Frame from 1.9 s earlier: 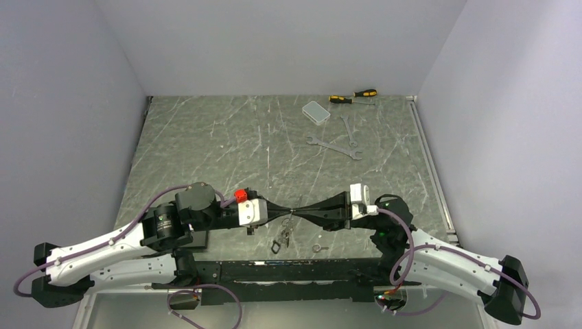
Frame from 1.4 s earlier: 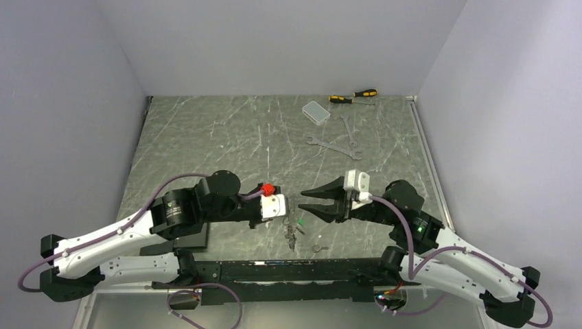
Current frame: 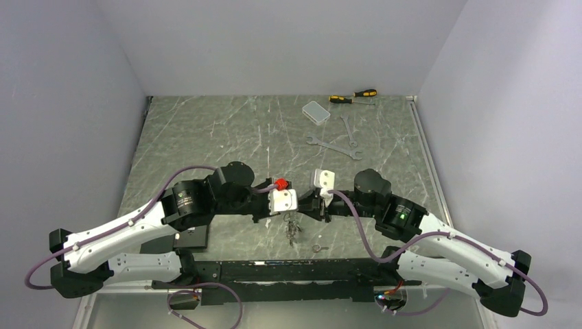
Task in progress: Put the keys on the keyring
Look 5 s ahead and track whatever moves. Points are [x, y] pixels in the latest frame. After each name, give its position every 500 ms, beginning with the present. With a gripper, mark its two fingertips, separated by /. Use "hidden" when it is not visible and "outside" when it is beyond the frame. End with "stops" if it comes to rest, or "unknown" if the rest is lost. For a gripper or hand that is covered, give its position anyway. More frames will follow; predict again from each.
robot's left gripper: [289, 205]/[289, 205] [289, 202]/[290, 206] [278, 193]/[281, 213] [284, 196]/[286, 208] [294, 200]/[295, 210] [296, 202]/[297, 210] [296, 201]/[297, 210] [291, 203]/[292, 214] [289, 204]/[290, 213] [288, 208]/[288, 209] [289, 211]/[289, 211]

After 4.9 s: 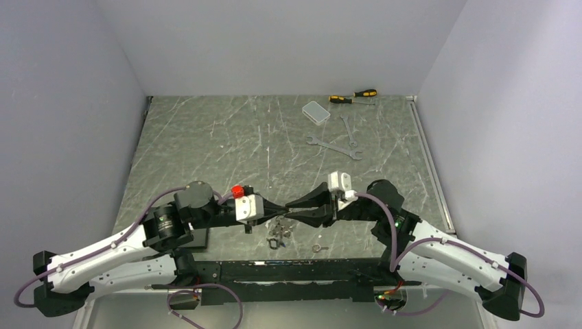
robot's left gripper: [289, 210]/[289, 210] [290, 205]/[290, 205] [266, 179]/[281, 201] [216, 163]/[241, 173] [224, 172]/[245, 183] stops
robot's right gripper: [285, 214]/[285, 206] [289, 214]/[291, 200] [289, 206]/[296, 193] [279, 239]/[286, 225] [288, 239]/[298, 232] [297, 248]/[306, 242] [296, 252]/[304, 246] [283, 256]/[291, 245] [283, 251]/[283, 250] [282, 236]/[282, 236] [286, 243]/[296, 231]

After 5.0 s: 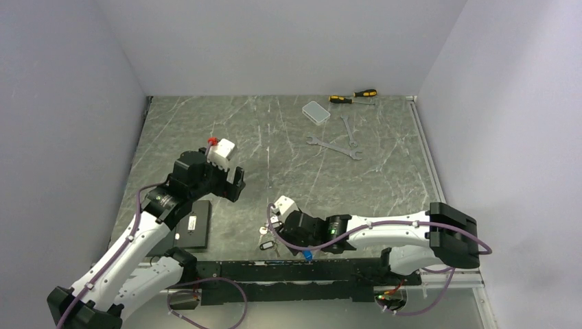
large metal keyring with tagged keys: [293, 232] [293, 232] [293, 232] [293, 232] [293, 232] [293, 231] [295, 225] [272, 191] [250, 174] [248, 180] [250, 186]
robot's left gripper: [222, 170]/[244, 183] [249, 184]/[264, 203] [284, 217]/[294, 237] [288, 225]/[294, 241] [288, 232]/[293, 248] [290, 235]/[292, 240] [292, 228]/[292, 228] [267, 173]/[267, 173] [245, 172]/[245, 172] stops
robot's right gripper: [286, 243]/[296, 231] [309, 216]/[325, 212] [332, 195]/[350, 196] [335, 194]/[353, 195] [336, 196]/[354, 197] [335, 198]/[353, 198] [334, 200]/[351, 200] [328, 212]/[345, 211] [324, 242]/[335, 242] [323, 248]/[328, 248] [322, 242]/[322, 242]

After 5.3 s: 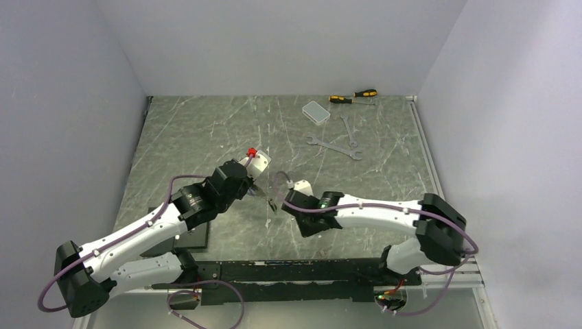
large metal keyring with tagged keys: [255, 187] [256, 184] [255, 184] [255, 184] [256, 191] [261, 207] [269, 206] [266, 205] [288, 201] stops
silver key with small ring: hidden [324, 254] [320, 254] [316, 253] [310, 247] [302, 234] [306, 228] [294, 223] [292, 232] stops
robot's left gripper: [242, 173]/[242, 173] [242, 174]/[242, 174] [242, 174]/[242, 174] [242, 174]/[242, 174] [243, 174]/[243, 174] [253, 194]/[253, 194] [264, 190]/[283, 201] [271, 195]/[284, 213] [281, 213]/[284, 230] [290, 225]/[290, 237] [292, 234]/[292, 234]
robot's right gripper: [305, 231]/[307, 230] [318, 248]/[337, 248] [313, 250]/[323, 251] [313, 248]/[315, 248] [311, 246]/[313, 246] [308, 231]/[308, 231] [308, 225]/[308, 225] [298, 222]/[299, 221] [293, 227]/[293, 227] [292, 232]/[292, 232] [291, 236]/[293, 230]

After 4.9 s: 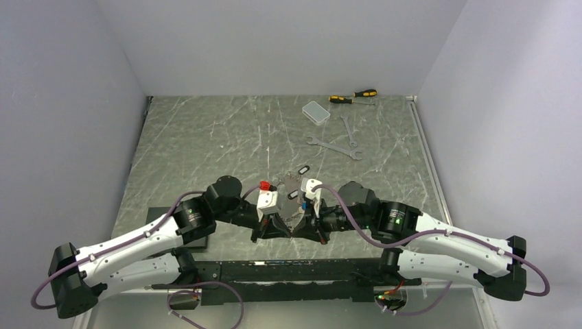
silver key with small ring: [292, 236] [297, 220] [300, 211] [301, 208] [299, 207] [299, 207] [297, 212] [295, 220] [296, 219] [297, 217] [300, 215]
robot's left gripper: [292, 235]/[292, 235] [296, 217]/[296, 217] [299, 207]/[299, 207] [299, 206]/[299, 206] [300, 207]/[300, 207] [302, 208]/[302, 209] [288, 196]/[289, 214] [295, 208]/[295, 218] [296, 210]/[296, 221] [299, 213]/[298, 222] [300, 218]/[300, 218]
robot's right gripper: [292, 234]/[292, 233] [302, 223]/[305, 209] [299, 211]/[300, 207] [299, 210]/[301, 203] [299, 206]/[301, 201] [297, 204]/[297, 203] [300, 210]/[300, 210] [297, 218]/[297, 218] [299, 217]/[299, 216] [297, 214]/[297, 214] [295, 217]/[297, 209]

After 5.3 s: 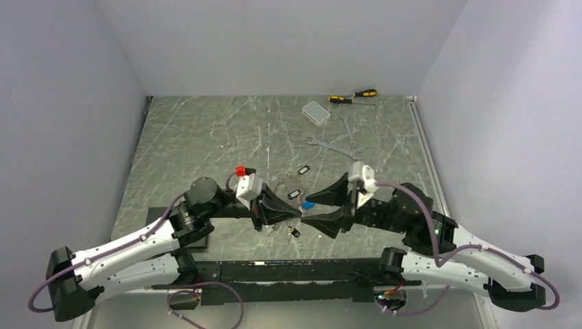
silver key with small ring: [301, 214] [306, 208] [307, 206] [307, 205] [306, 204] [312, 201] [319, 197] [324, 196] [330, 196] [338, 195] [338, 195]
robot's left gripper: [301, 214]/[301, 214] [305, 205]/[305, 205] [306, 204]/[306, 204] [306, 204]/[306, 204] [306, 205]/[306, 205] [303, 197]/[303, 216] [278, 183]/[294, 198] [273, 202]/[284, 210] [286, 199]/[296, 206] [297, 195]/[304, 201] [300, 193]/[304, 196]
robot's right gripper: [301, 218]/[305, 198] [309, 209]/[311, 198] [307, 206]/[308, 199] [306, 205]/[307, 199] [305, 202]/[305, 202] [308, 203]/[308, 203] [320, 194]/[320, 194] [328, 193]/[328, 193] [334, 191]/[334, 191] [342, 190]/[342, 190] [344, 190]/[344, 190]

